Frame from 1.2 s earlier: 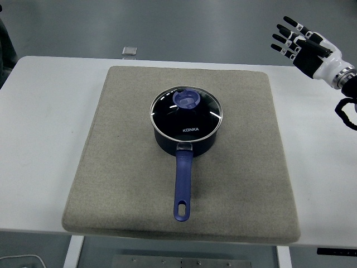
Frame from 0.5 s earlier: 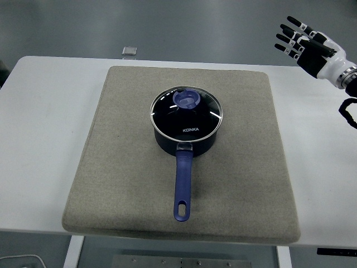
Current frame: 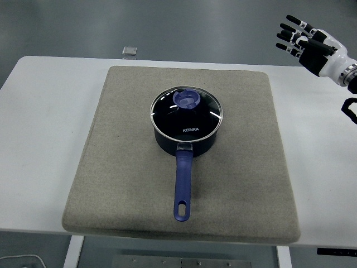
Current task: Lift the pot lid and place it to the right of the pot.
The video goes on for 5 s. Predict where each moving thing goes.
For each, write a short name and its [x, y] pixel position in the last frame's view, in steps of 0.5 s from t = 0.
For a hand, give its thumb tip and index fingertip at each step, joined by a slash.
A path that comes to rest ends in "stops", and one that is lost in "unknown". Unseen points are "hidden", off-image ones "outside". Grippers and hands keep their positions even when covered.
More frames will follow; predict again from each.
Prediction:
white and black robot hand: [299, 42]/[287, 17] [288, 33]/[282, 8] [255, 53]/[252, 20] [230, 75]/[216, 41] [212, 95]/[185, 62] [206, 106]/[171, 82] [205, 110]/[168, 89] [202, 111]/[168, 91] [201, 111]/[171, 93] [199, 112]/[171, 93] [198, 111]/[172, 93]

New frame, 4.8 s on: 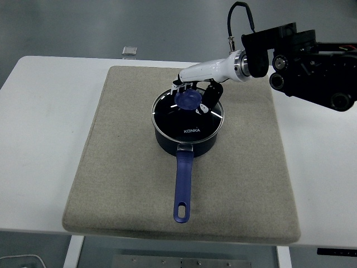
glass pot lid with blue knob: [188, 114] [187, 113] [210, 91] [269, 88] [268, 110] [260, 124] [256, 129] [253, 131] [250, 130] stops
white and black robot hand: [199, 112]/[172, 94] [197, 110]/[172, 92] [216, 86]/[195, 73] [274, 83]/[256, 69] [272, 106]/[257, 93] [264, 121]/[250, 107] [260, 126]/[246, 113] [257, 127]/[240, 109] [254, 118]/[233, 89] [244, 71]/[234, 37] [250, 42]/[252, 17]

